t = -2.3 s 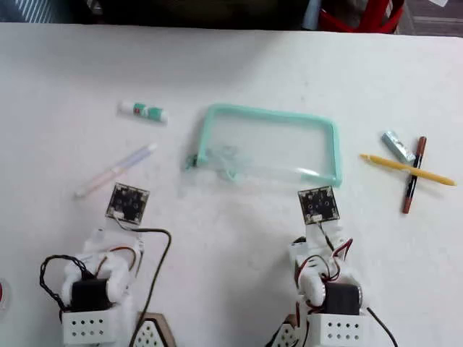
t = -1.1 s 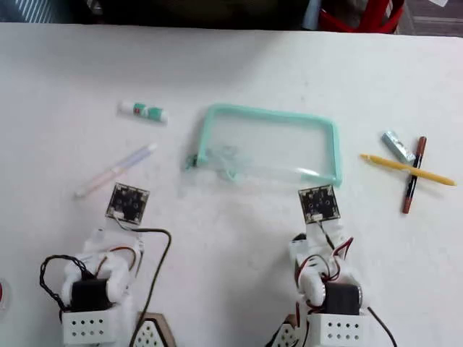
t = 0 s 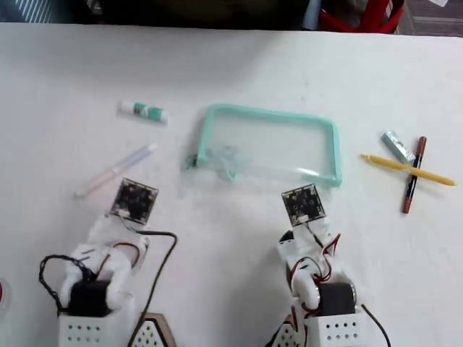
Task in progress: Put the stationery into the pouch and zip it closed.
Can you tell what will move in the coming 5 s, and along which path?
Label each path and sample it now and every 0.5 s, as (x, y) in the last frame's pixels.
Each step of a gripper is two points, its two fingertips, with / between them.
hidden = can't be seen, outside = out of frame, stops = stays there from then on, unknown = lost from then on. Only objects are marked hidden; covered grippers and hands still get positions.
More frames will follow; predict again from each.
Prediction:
left gripper: (122, 223)/(129, 225) (105, 201)/(112, 201) (89, 180)/(95, 178) (112, 173)/(119, 172) (150, 173)/(163, 175) (195, 177)/(235, 190) (205, 170)/(248, 180) (216, 163)/(262, 170) (221, 151)/(269, 154) (221, 145)/(263, 149) (216, 139)/(239, 143)
right gripper: (294, 228)/(302, 226) (281, 202)/(288, 200) (269, 177)/(275, 174) (253, 167)/(259, 164) (252, 161)/(259, 158) (301, 154)/(310, 152) (302, 151)/(311, 150) stops

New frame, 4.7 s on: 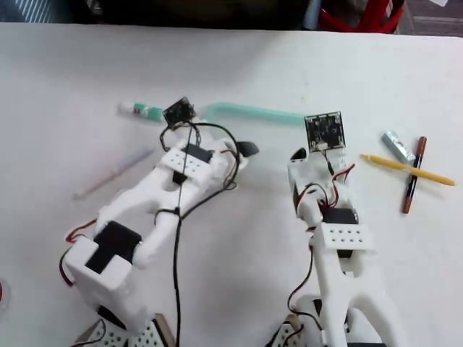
left gripper: (220, 145)/(258, 150) (213, 135)/(227, 139) (214, 138)/(228, 142) (215, 137)/(243, 143) (217, 135)/(257, 142) (220, 131)/(257, 137) (222, 131)/(258, 139) (228, 133)/(265, 143) (231, 130)/(269, 139) (230, 125)/(262, 133) (229, 126)/(240, 131)
right gripper: (304, 148)/(313, 147) (304, 150)/(313, 149) (304, 150)/(313, 150) (304, 150)/(313, 150) (303, 152)/(313, 151) (302, 160)/(311, 159) (301, 163)/(310, 162) stops

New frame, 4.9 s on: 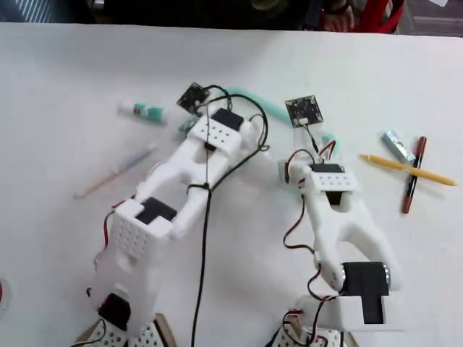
clear pouch with mint zipper: (261, 140) (260, 141) (264, 147) (269, 120) (275, 72) (265, 59) (231, 76) (211, 72) (232, 115) (235, 131) (240, 138)
left gripper: (229, 127)/(241, 131) (227, 126)/(236, 130) (233, 120)/(242, 122) (234, 93)/(245, 94) (220, 54)/(238, 57) (190, 54)/(224, 61) (155, 88)/(190, 98) (158, 103)/(185, 105) (192, 140)/(210, 142) (198, 152)/(215, 154) (204, 158)/(220, 160)
right gripper: (301, 164)/(310, 163) (302, 164)/(310, 163) (316, 155)/(325, 156) (330, 154)/(339, 155) (333, 153)/(342, 156) (332, 154)/(341, 156) (331, 154)/(339, 156) (328, 153)/(336, 155) (327, 153)/(336, 155) (326, 154)/(335, 155) (307, 135)/(318, 136)

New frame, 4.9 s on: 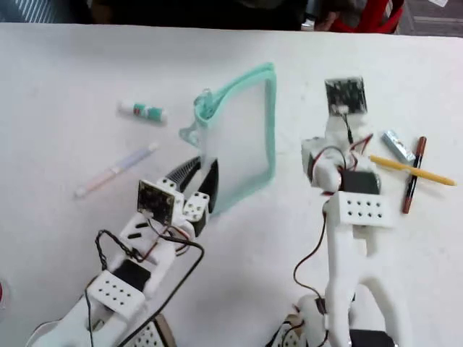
clear pouch with mint zipper: (237, 137) (252, 145) (255, 146) (256, 147) (257, 147) (258, 146) (259, 145) (258, 146) (259, 146) (262, 146) (266, 146)
left gripper: (201, 156)/(217, 158) (216, 164)/(231, 168) (217, 165)/(233, 168) (219, 165)/(234, 169) (220, 166)/(235, 170) (221, 167)/(237, 171) (221, 167)/(237, 171) (221, 167)/(237, 171) (222, 167)/(239, 172) (223, 168)/(251, 180) (226, 166)/(263, 184)
right gripper: (320, 144)/(330, 143) (252, 100)/(272, 106) (194, 124)/(231, 120) (212, 129)/(231, 124) (230, 122)/(241, 117) (250, 108)/(258, 104) (263, 107)/(275, 103) (243, 120)/(264, 117) (241, 119)/(251, 117) (251, 117)/(261, 115) (260, 117)/(270, 115)

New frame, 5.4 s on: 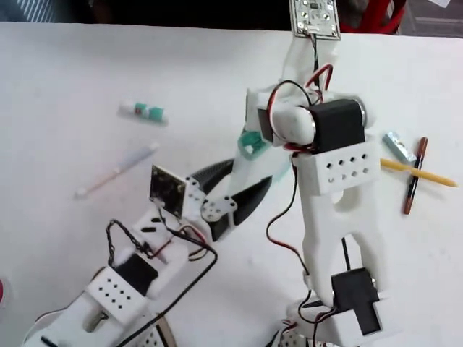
clear pouch with mint zipper: (270, 149) (268, 147) (265, 148) (264, 148) (264, 149) (262, 148) (260, 147) (261, 148) (261, 148) (262, 150) (265, 153)
left gripper: (235, 158)/(273, 176) (234, 155)/(254, 159) (231, 155)/(251, 158) (230, 156)/(250, 159) (229, 157)/(249, 160) (227, 158)/(248, 160) (225, 158)/(245, 159) (226, 158)/(247, 160) (226, 158)/(247, 160) (227, 160)/(248, 162) (231, 163)/(251, 165)
right gripper: (265, 123)/(275, 121) (264, 120)/(273, 119) (295, 105)/(305, 105) (284, 109)/(295, 108) (263, 117)/(274, 115) (253, 120)/(264, 118) (250, 120)/(261, 118) (280, 113)/(292, 111) (265, 111)/(282, 108) (240, 124)/(256, 120) (236, 140)/(247, 134)

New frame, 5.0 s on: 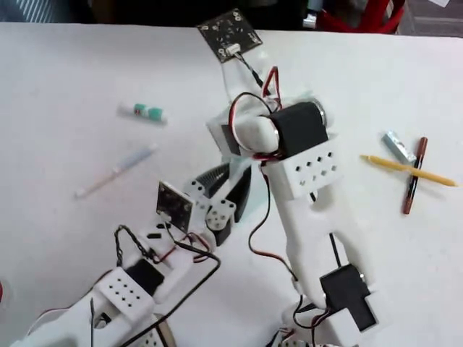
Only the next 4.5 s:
clear pouch with mint zipper: (265, 153) (267, 155) (270, 157) (273, 159) (269, 158) (266, 156) (266, 156) (269, 159) (271, 159) (270, 153)
left gripper: (231, 163)/(251, 165) (233, 164)/(253, 168) (236, 166)/(255, 171) (239, 167)/(258, 173) (235, 167)/(255, 172) (231, 167)/(252, 171) (231, 168)/(252, 172) (234, 167)/(254, 173) (236, 165)/(257, 171) (235, 163)/(256, 166)
right gripper: (236, 140)/(247, 134) (241, 136)/(254, 131) (246, 132)/(262, 128) (252, 128)/(270, 125) (232, 128)/(256, 125) (213, 127)/(242, 125) (223, 142)/(245, 135) (231, 152)/(242, 146) (244, 145)/(253, 140) (268, 126)/(277, 122)

